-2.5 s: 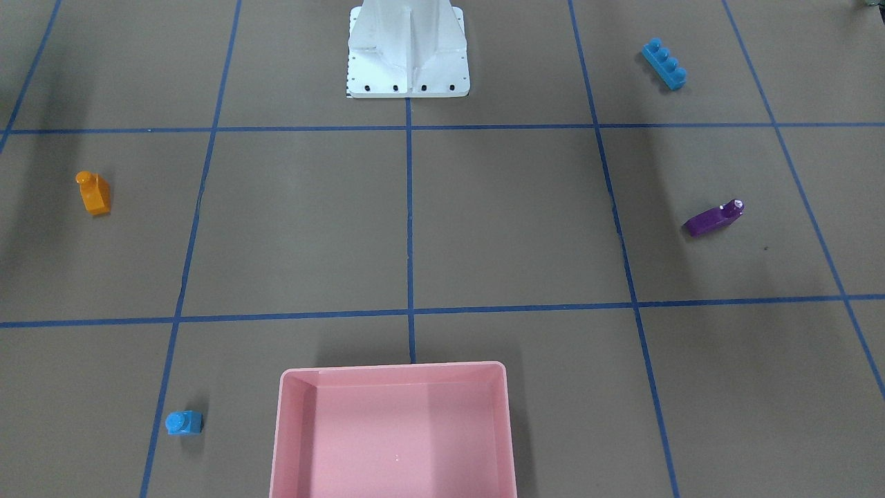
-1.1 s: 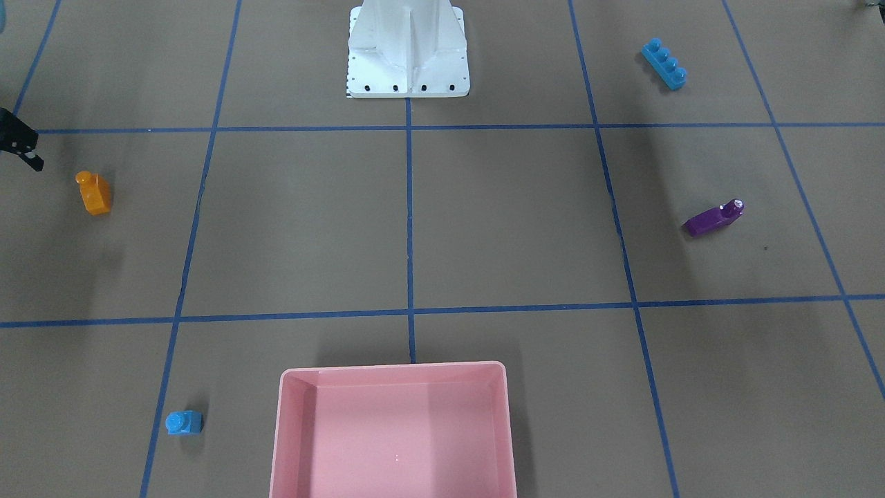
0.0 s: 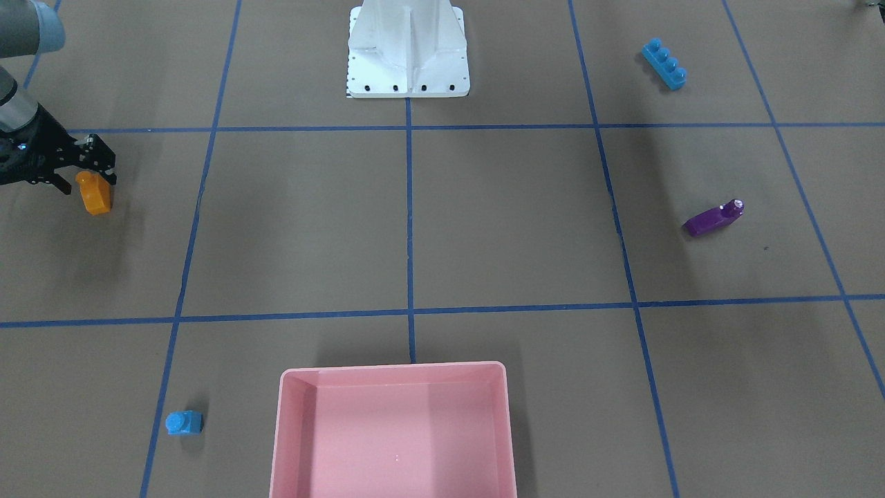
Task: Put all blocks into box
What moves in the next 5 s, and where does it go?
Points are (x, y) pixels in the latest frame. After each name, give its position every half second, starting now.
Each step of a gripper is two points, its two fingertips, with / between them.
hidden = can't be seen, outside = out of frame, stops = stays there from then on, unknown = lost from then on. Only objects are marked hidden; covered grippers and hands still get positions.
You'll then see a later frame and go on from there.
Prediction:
orange sloped block: (94, 194) (94, 194) (109, 217) (126, 243) (143, 269) (213, 348) (278, 410) (327, 442) (340, 437) (350, 433) (350, 433)
robot's left gripper: outside outside outside outside outside outside outside outside outside outside/(884, 184) (854, 214)/(804, 191)
robot's right gripper: (113, 180)/(67, 190) (102, 183)/(80, 187) (104, 186)/(86, 190) (125, 228)/(105, 232) (182, 278)/(159, 281) (268, 377)/(241, 377) (319, 437)/(293, 438) (333, 427)/(310, 428) (330, 427)/(298, 428) (341, 423)/(275, 425) (271, 381)/(199, 382)

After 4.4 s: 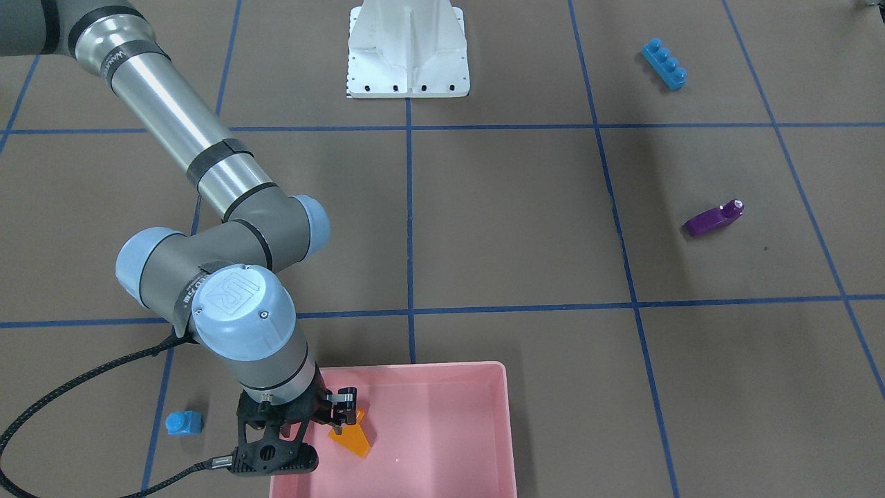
purple curved block: (714, 219) (714, 219) (714, 219) (714, 219) (714, 219) (714, 219) (712, 218) (693, 224) (650, 241) (605, 279) (559, 339)
robot's left gripper: outside (877, 213)/(825, 189) (802, 223)/(755, 198) (773, 228)/(729, 201) (754, 226)/(715, 196) (738, 226)/(702, 196) (725, 222)/(707, 207) (715, 219)/(699, 209) (671, 230)/(653, 225) (591, 254)/(570, 253) (512, 311)/(489, 314)
robot's right gripper: (343, 426)/(279, 429) (298, 394)/(227, 395) (178, 318)/(103, 325) (100, 231)/(28, 240) (82, 206)/(16, 216) (81, 205)/(15, 214) (82, 204)/(15, 214) (83, 206)/(17, 215) (85, 214)/(19, 223) (97, 233)/(30, 243) (106, 250)/(39, 261)

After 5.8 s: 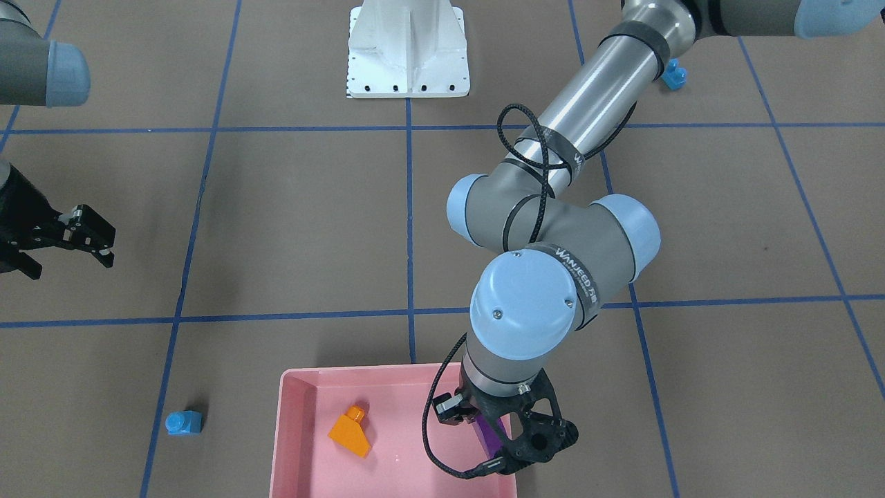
purple curved block: (488, 432) (472, 433) (464, 436) (458, 438) stops
small blue block: (184, 423) (184, 423) (184, 423) (184, 423) (184, 423) (184, 423) (186, 429) (195, 454) (226, 463) (302, 440) (320, 430)
robot's left gripper: (491, 404)/(469, 413) (474, 403)/(439, 415) (478, 374)/(416, 384) (574, 318)/(515, 315) (665, 247)/(610, 237) (678, 233)/(623, 222) (675, 233)/(620, 222) (674, 226)/(619, 217) (677, 220)/(623, 213) (679, 220)/(624, 214) (686, 215)/(632, 209)
robot's right gripper: (109, 262)/(42, 273) (110, 263)/(43, 274) (116, 279)/(49, 289) (142, 346)/(75, 358) (186, 410)/(124, 421) (216, 418)/(163, 425) (192, 428)/(171, 431) (180, 458)/(158, 456) (272, 463)/(250, 456) (308, 438)/(282, 434) (307, 395)/(236, 388)

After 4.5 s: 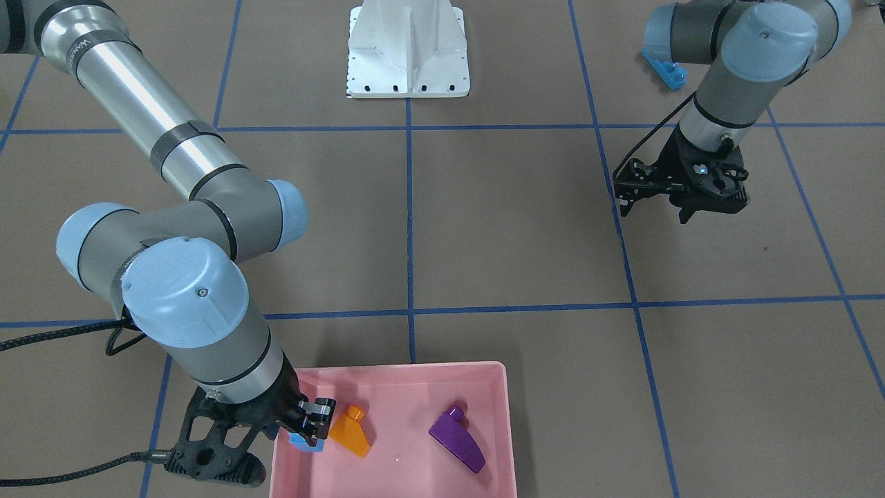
small blue block: (306, 439) (321, 430) stops
robot's left gripper: (679, 220)/(624, 214) (687, 214)/(633, 209) (735, 165)/(682, 163) (775, 123)/(725, 124) (772, 102)/(728, 109) (743, 81)/(701, 86) (712, 64)/(673, 73) (687, 55)/(651, 64) (671, 58)/(642, 65) (663, 61)/(646, 65) (652, 57)/(638, 59)
robot's right gripper: (309, 437)/(280, 433) (305, 391)/(233, 385) (201, 325)/(127, 324) (89, 235)/(13, 239) (35, 175)/outside (15, 155)/outside (3, 147)/outside stops

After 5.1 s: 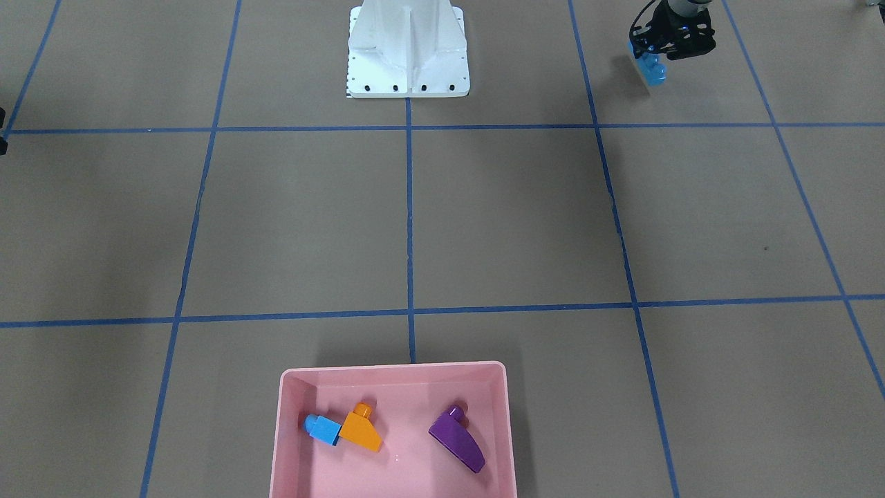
long blue studded block: (649, 62) (621, 90) (594, 117) (559, 157) (494, 261) (435, 369) (402, 433) (373, 489) stops
robot's left gripper: (649, 56)/(635, 58) (629, 64)/(616, 66) (598, 104)/(586, 104) (552, 160)/(538, 161) (483, 262)/(464, 266) (448, 376)/(425, 387) (453, 404)/(414, 426) (450, 349)/(385, 372) (593, 269)/(535, 270) (734, 223)/(675, 215) (749, 211)/(689, 203)
robot's right gripper: (3, 150)/outside (2, 153)/outside (2, 153)/outside (2, 153)/outside outside outside outside outside outside outside outside

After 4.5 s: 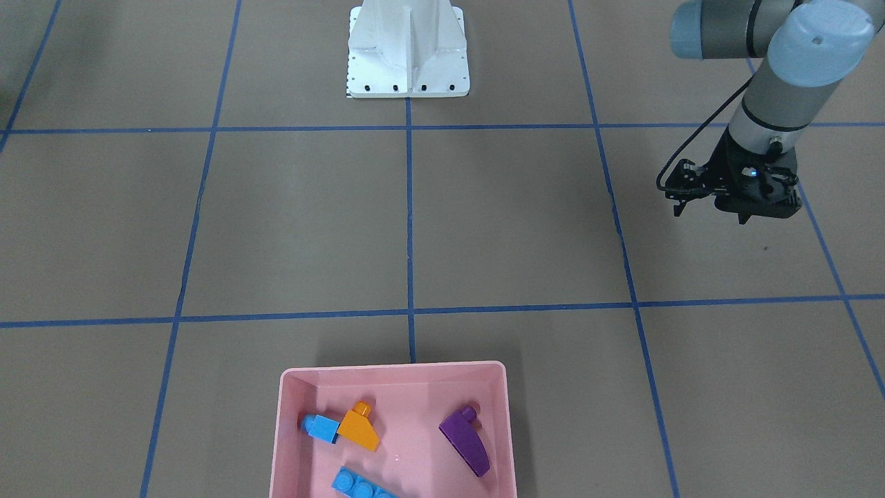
green block: hidden hidden hidden hidden hidden hidden hidden (64, 280) (184, 356) (303, 422) (361, 440)
robot's left gripper: (737, 221)/(677, 214) (749, 211)/(689, 203) (749, 210)/(689, 202) (748, 209)/(689, 202) (752, 205)/(692, 197) (778, 190)/(719, 182) outside/(826, 160) outside stops
robot's right gripper: outside outside outside outside outside outside outside (71, 276)/(44, 277) (198, 361)/(169, 359) (318, 433)/(292, 428) (397, 434)/(371, 429)

